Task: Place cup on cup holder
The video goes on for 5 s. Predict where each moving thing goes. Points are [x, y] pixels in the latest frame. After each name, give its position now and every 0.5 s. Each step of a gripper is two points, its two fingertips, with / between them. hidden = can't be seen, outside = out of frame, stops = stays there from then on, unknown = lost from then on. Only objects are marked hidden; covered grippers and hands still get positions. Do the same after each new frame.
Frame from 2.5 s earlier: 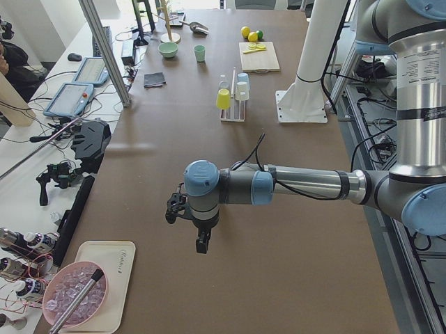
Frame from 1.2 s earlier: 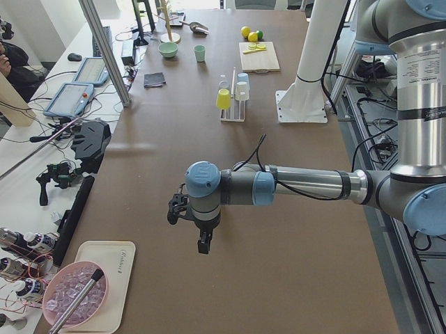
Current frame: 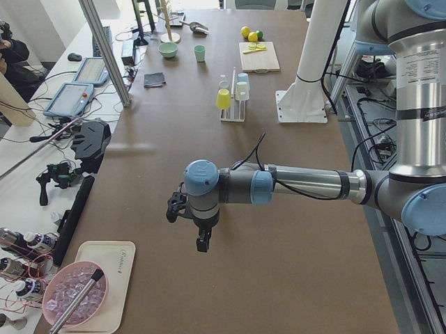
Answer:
robot's left gripper: [205, 247]/[211, 222] [205, 247]/[211, 222] [205, 247]/[211, 222] [205, 248]/[211, 222] [198, 238]/[206, 214] [184, 218]/[192, 197] [171, 190]/[183, 174] [181, 185]/[192, 169] [184, 192]/[192, 175] [183, 197]/[191, 180] [189, 196]/[196, 180]
robot's right gripper: [221, 7]/[222, 2] [215, 23]/[213, 16] [210, 34]/[207, 26] [205, 44]/[200, 35] [197, 50]/[191, 42] [199, 55]/[190, 49] [205, 58]/[193, 54] [209, 60]/[197, 57] [208, 58]/[196, 57] [206, 56]/[193, 55] [206, 55]/[193, 55]

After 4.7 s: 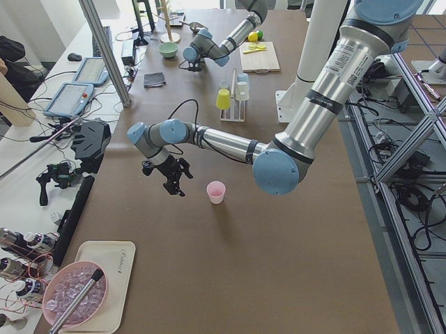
green cup: hidden hidden hidden hidden hidden hidden hidden [196, 45] [194, 35] [196, 32] [198, 31]
robot's left gripper: [184, 196]/[192, 179] [191, 196]/[198, 180] [198, 201]/[205, 185] [202, 204]/[208, 188] [205, 206]/[210, 189] [208, 205]/[213, 189] [211, 206]/[216, 189] [213, 208]/[218, 191] [214, 204]/[219, 188] [215, 204]/[220, 188] [218, 202]/[221, 189]
robot's right gripper: [206, 55]/[193, 55] [206, 55]/[194, 55] [207, 55]/[194, 54] [207, 54]/[194, 54] [206, 54]/[194, 53] [205, 54]/[196, 53] [203, 52]/[194, 52] [200, 51]/[191, 49] [198, 46]/[189, 44] [198, 43]/[188, 40] [197, 39]/[188, 36]

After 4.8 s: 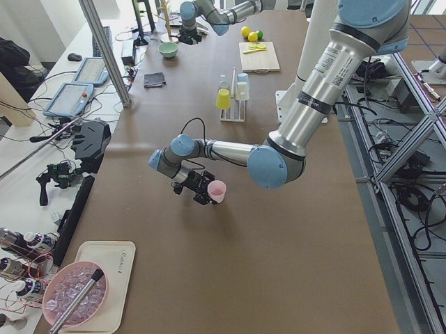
pink cup: [217, 191] [213, 180] [209, 169] [206, 164] [204, 164] [194, 166] [179, 155] [174, 139] [178, 125] [188, 110] [211, 91]
green cup: [197, 31] [200, 31] [202, 31] [205, 31] [209, 30] [214, 27] [214, 22] [212, 29] [209, 40] [207, 51] [211, 58]
robot's left gripper: [216, 204]/[220, 188] [218, 197]/[221, 186] [211, 185]/[215, 173] [205, 176]/[211, 164] [206, 172]/[213, 160] [186, 177]/[196, 168] [167, 164]/[178, 157] [160, 143]/[170, 136] [162, 129]/[172, 121] [180, 109]/[190, 100] [202, 88]/[212, 79]
robot's right gripper: [197, 43]/[188, 40] [205, 33]/[196, 29] [210, 33]/[201, 30] [212, 37]/[203, 34] [213, 40]/[204, 37] [218, 33]/[208, 31] [214, 24]/[205, 23] [210, 31]/[202, 30] [207, 42]/[200, 41] [202, 56]/[197, 54] [208, 68]/[203, 65]

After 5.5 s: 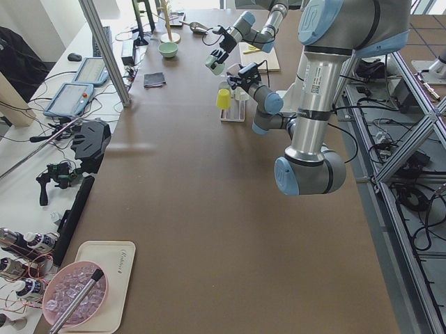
pink cup: [234, 72] [241, 72] [248, 72] [250, 73] [247, 76] [245, 78] [244, 79] [242, 81] [241, 81] stops
green cup: [215, 65] [217, 65] [219, 65] [220, 66] [218, 68] [218, 69] [219, 71] [221, 72] [222, 75] [224, 79] [224, 79]
robot's left gripper: [227, 74]/[237, 67] [243, 69]/[254, 63] [245, 69]/[256, 64] [244, 73]/[254, 67] [242, 77]/[252, 71] [238, 78]/[249, 73] [237, 82]/[247, 76] [235, 81]/[246, 76] [234, 79]/[244, 74] [232, 81]/[242, 75] [231, 83]/[241, 77]
robot's right gripper: [211, 69]/[206, 66] [218, 69]/[212, 67] [225, 69]/[216, 67] [215, 69]/[207, 66] [216, 71]/[208, 68] [217, 76]/[209, 72] [218, 77]/[210, 74] [220, 78]/[212, 74] stops

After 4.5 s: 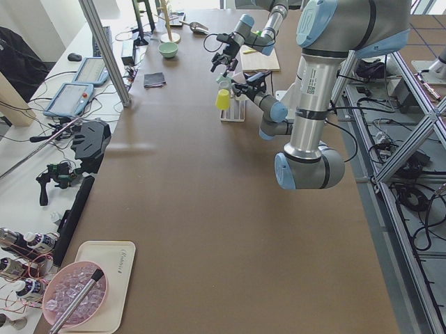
pink cup: [239, 81] [238, 83] [238, 84] [239, 92] [241, 101] stops
robot's left gripper: [232, 81]/[242, 75] [231, 83]/[241, 77] [231, 84]/[241, 79] [230, 86]/[240, 81] [229, 90]/[242, 82] [222, 83]/[236, 75] [186, 95]/[199, 87] [162, 134]/[175, 124] [159, 164]/[171, 153] [162, 192]/[173, 177] [177, 221]/[185, 200]
robot's right gripper: [223, 77]/[211, 72] [222, 76]/[211, 72] [222, 72]/[211, 67] [219, 47]/[211, 42] [213, 27]/[212, 21] [214, 21]/[215, 16] [217, 15]/[219, 9] [223, 10]/[224, 5] [227, 8]/[228, 3] stops

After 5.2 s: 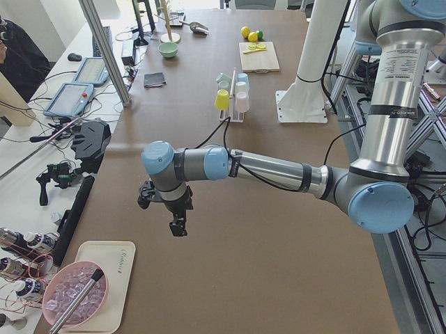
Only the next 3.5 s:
robot's left gripper: [185, 234]/[190, 211] [202, 258]/[203, 230] [204, 263]/[206, 235] [198, 268]/[202, 240] stops

